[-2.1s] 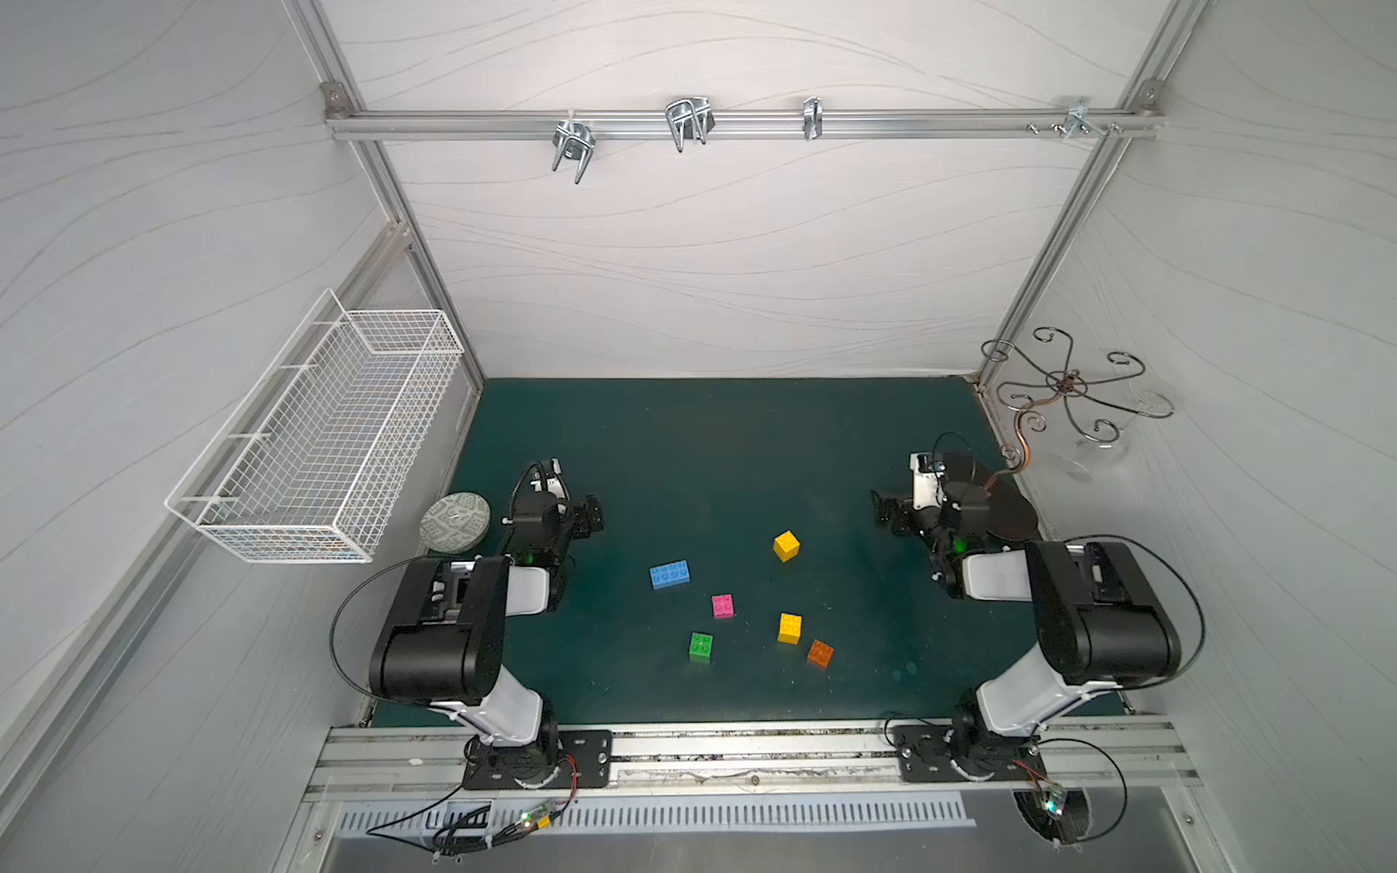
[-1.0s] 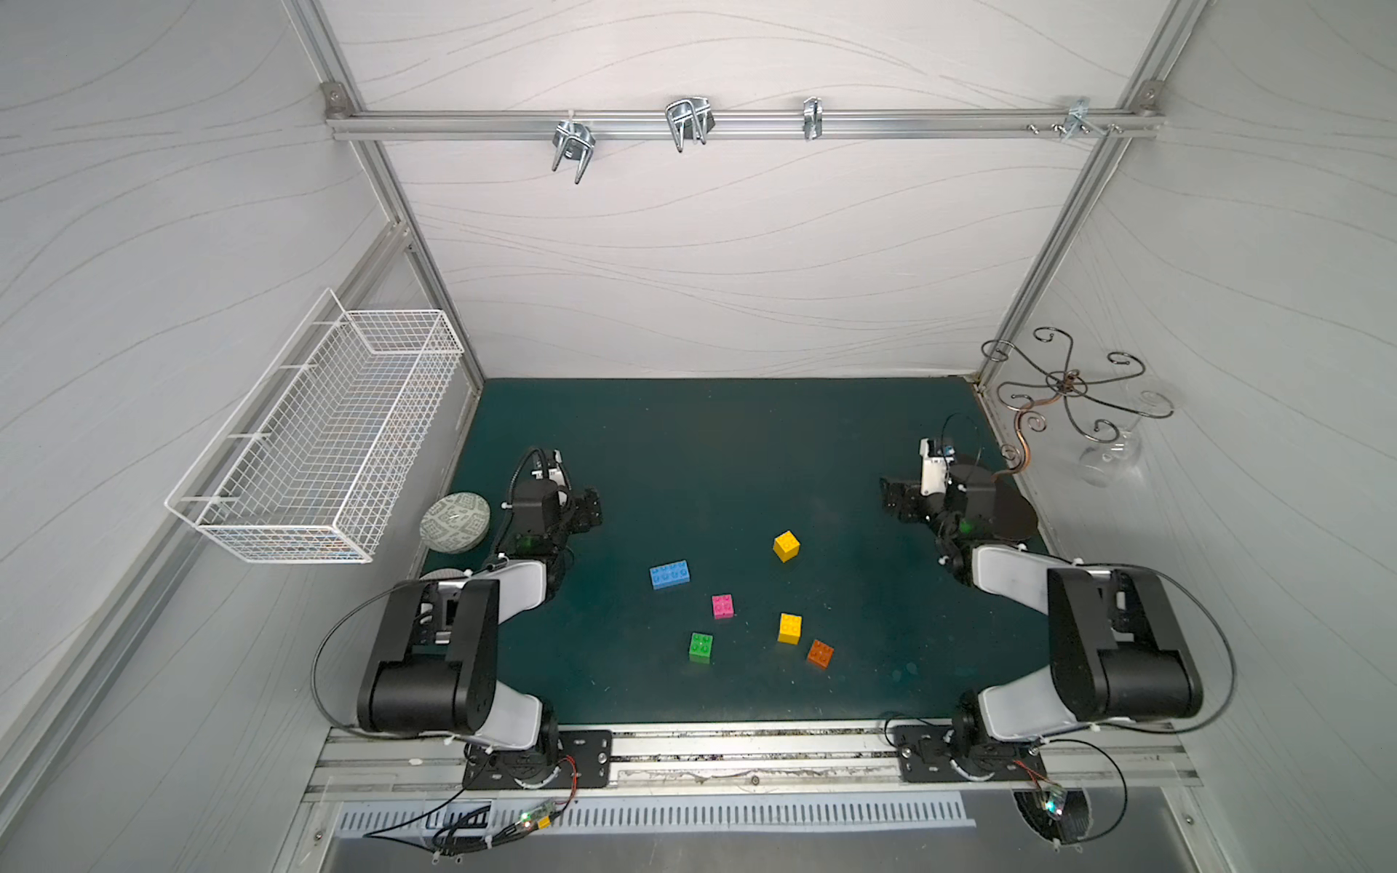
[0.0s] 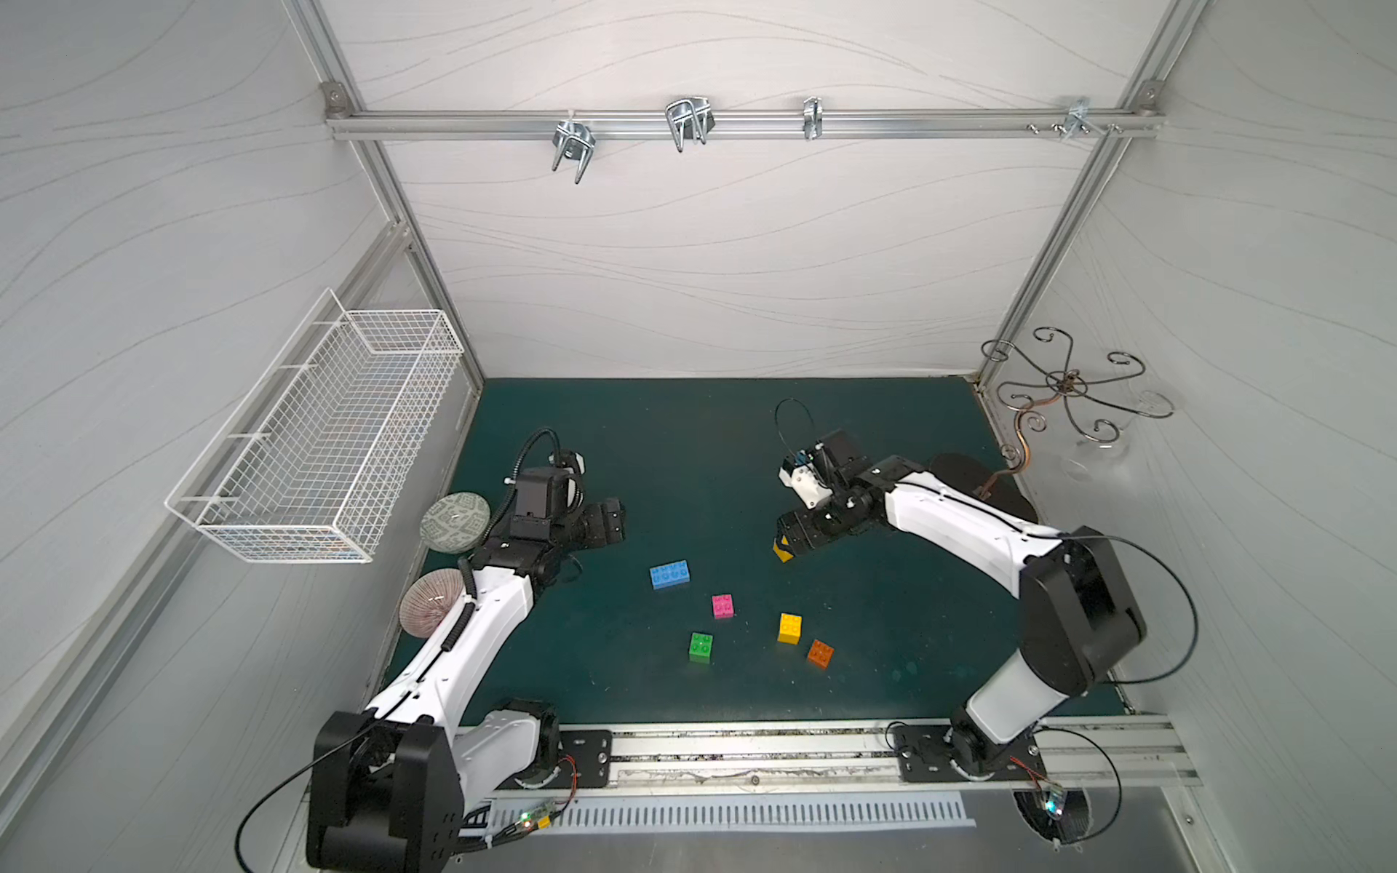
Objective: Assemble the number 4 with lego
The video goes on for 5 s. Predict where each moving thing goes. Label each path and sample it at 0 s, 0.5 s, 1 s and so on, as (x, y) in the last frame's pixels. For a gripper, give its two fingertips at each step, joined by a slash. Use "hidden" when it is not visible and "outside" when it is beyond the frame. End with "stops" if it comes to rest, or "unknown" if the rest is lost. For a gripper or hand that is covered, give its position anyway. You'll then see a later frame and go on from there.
right gripper: (788, 552)/(779, 530) (784, 551)/(787, 536) (780, 549)/(795, 541) (777, 547)/(801, 545) (774, 544)/(799, 543) (771, 541)/(797, 541) (797, 584)/(817, 588) (823, 626)/(838, 635) (810, 631)/(836, 644) (810, 642)/(838, 650) (816, 629)/(843, 633)

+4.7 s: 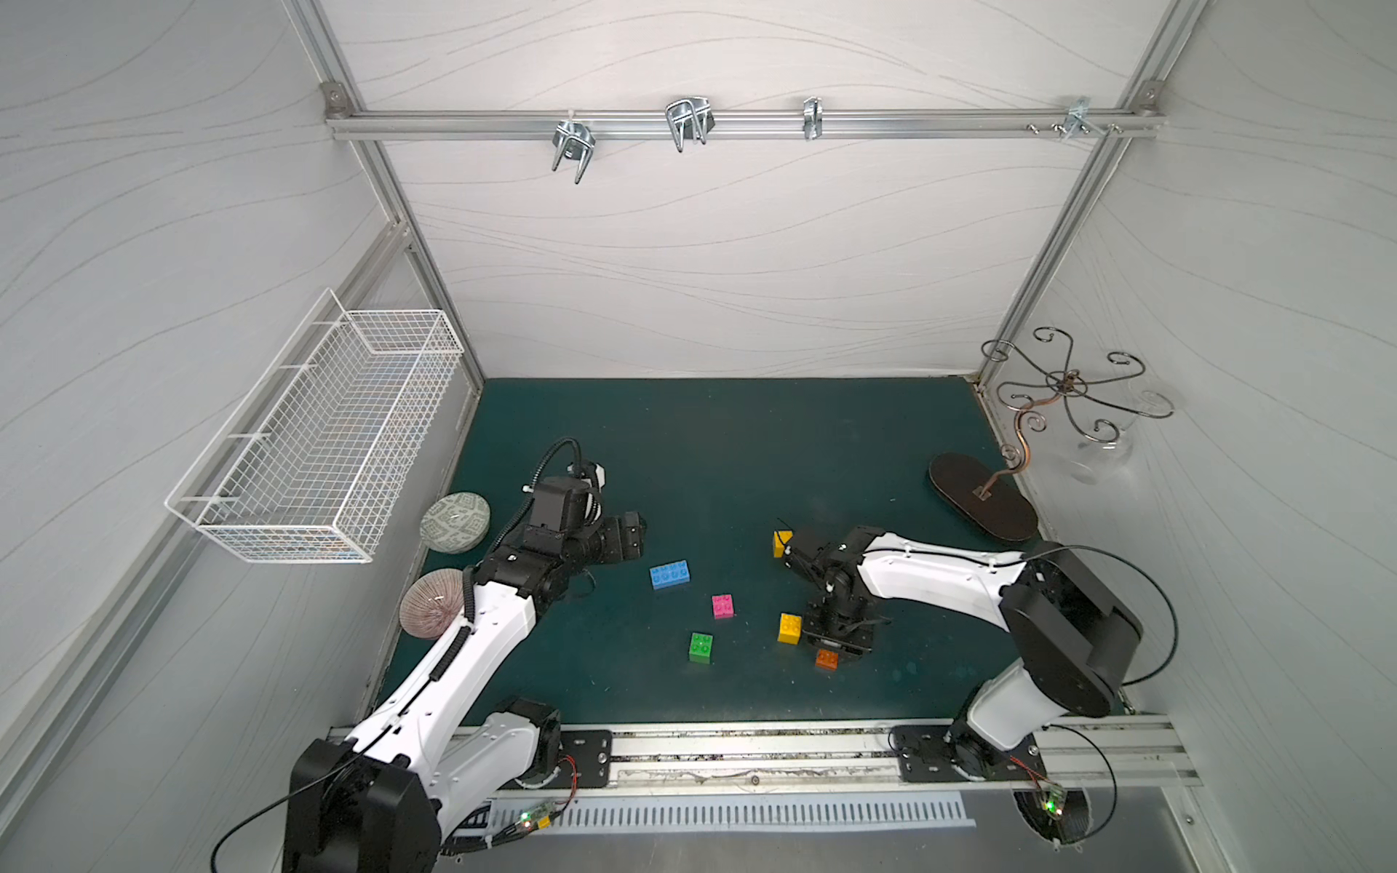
orange lego brick: (827, 655) (830, 625) (827, 584) (811, 540) (802, 529) stops
right gripper: (814, 646)/(843, 650) (817, 617)/(844, 622) (814, 577)/(840, 581) (797, 535)/(824, 535) (791, 525)/(815, 525) stops

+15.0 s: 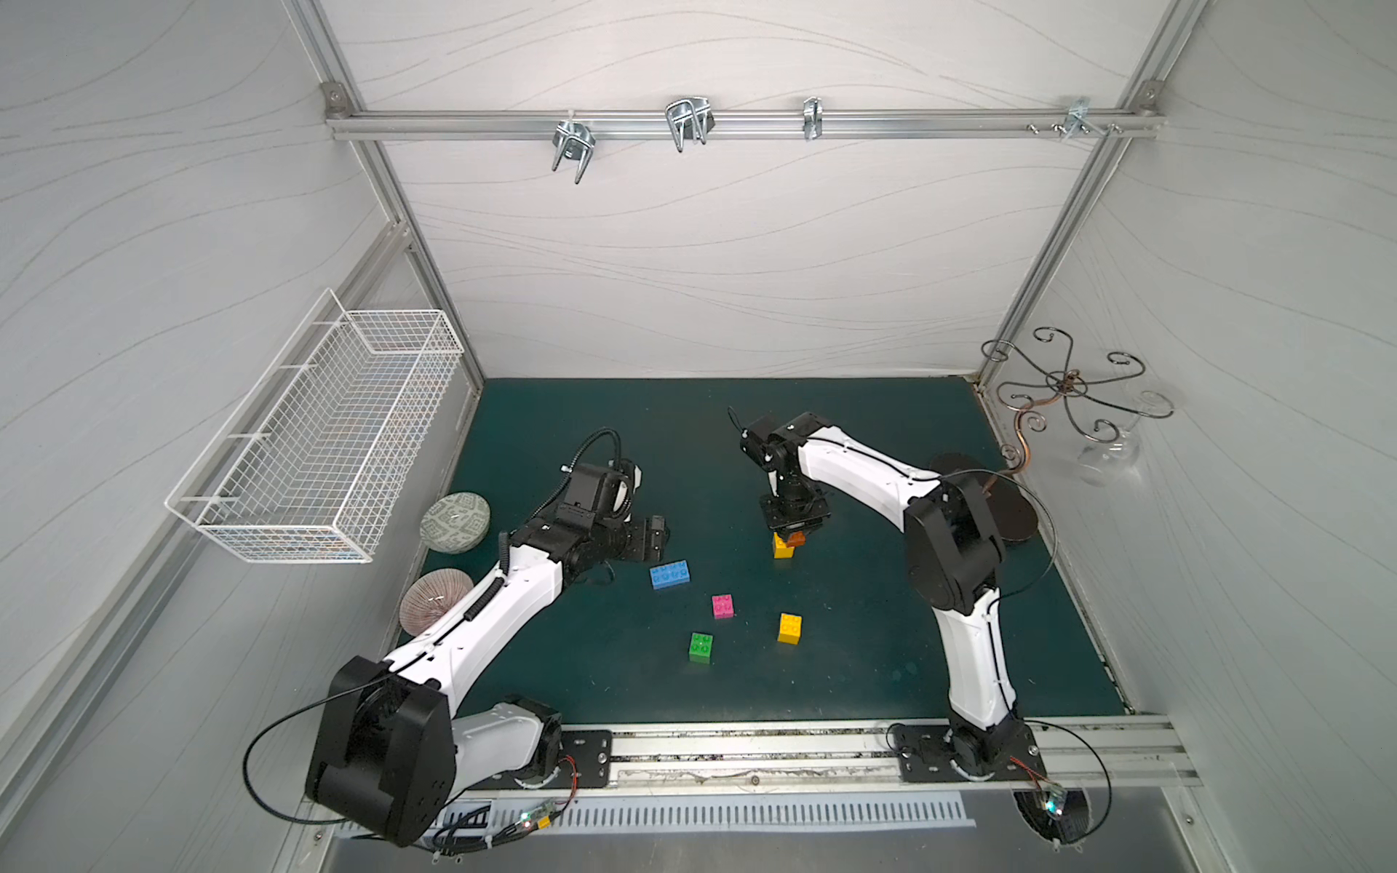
orange lego brick: (797, 535) (797, 535) (797, 535) (797, 535) (813, 543) (833, 555) (830, 559) (832, 559) (832, 559) (823, 537) (811, 526)
right gripper: (784, 533)/(810, 528) (784, 533)/(810, 528) (784, 533)/(810, 528) (784, 531)/(810, 528) (800, 537)/(826, 536) (820, 546)/(846, 546) (819, 550)/(846, 550) (819, 551)/(846, 551) (819, 552)/(845, 552) (810, 532)/(837, 530) (798, 522)/(824, 520)

